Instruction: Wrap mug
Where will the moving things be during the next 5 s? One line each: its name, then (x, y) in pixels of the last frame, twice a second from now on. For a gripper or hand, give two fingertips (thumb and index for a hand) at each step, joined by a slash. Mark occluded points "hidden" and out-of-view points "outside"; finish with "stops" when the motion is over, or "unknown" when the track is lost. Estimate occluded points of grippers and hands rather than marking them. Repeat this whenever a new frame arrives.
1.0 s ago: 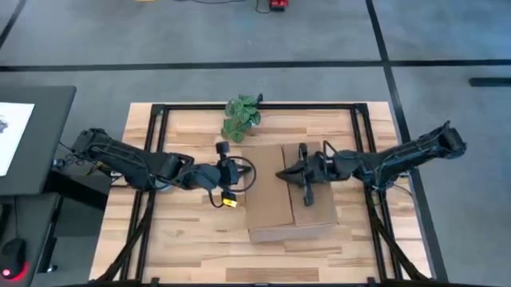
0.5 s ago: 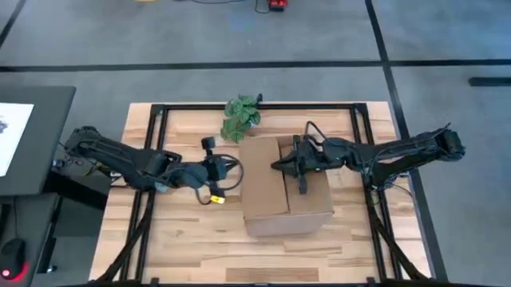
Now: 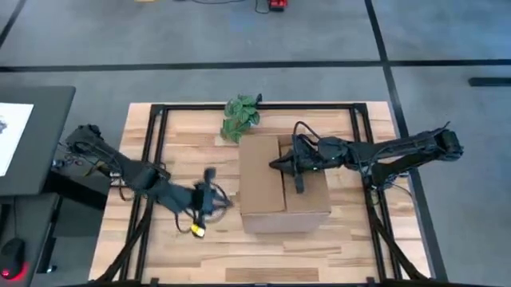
cardboard box: (284, 183) (272, 173) (267, 168) stops
left gripper: (230, 202)/(230, 204) (237, 208)/(237, 210) (236, 211)/(236, 214) (229, 213)/(229, 215) (221, 211)/(221, 213) (212, 205)/(212, 208) (199, 183)/(199, 186) (187, 161)/(187, 163) (186, 161)/(186, 163) (186, 161)/(186, 163) (194, 162)/(194, 165)
right gripper: (269, 163)/(269, 166) (255, 155)/(255, 158) (250, 150)/(250, 153) (251, 148)/(251, 151) (252, 151)/(252, 154) (257, 153)/(257, 155) (276, 148)/(276, 150) (295, 143)/(295, 145) (304, 154)/(304, 156) (314, 164)/(314, 167) (318, 167)/(318, 170)

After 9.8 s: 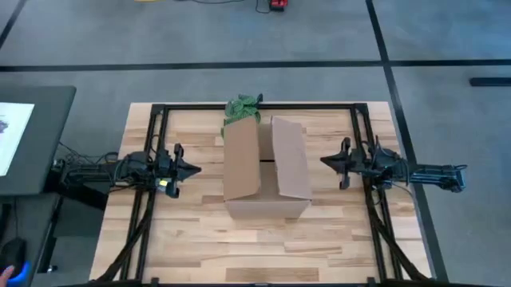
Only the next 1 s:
human hand: (12, 267)/(0, 258) (17, 264)/(1, 252) (21, 261)/(3, 246)

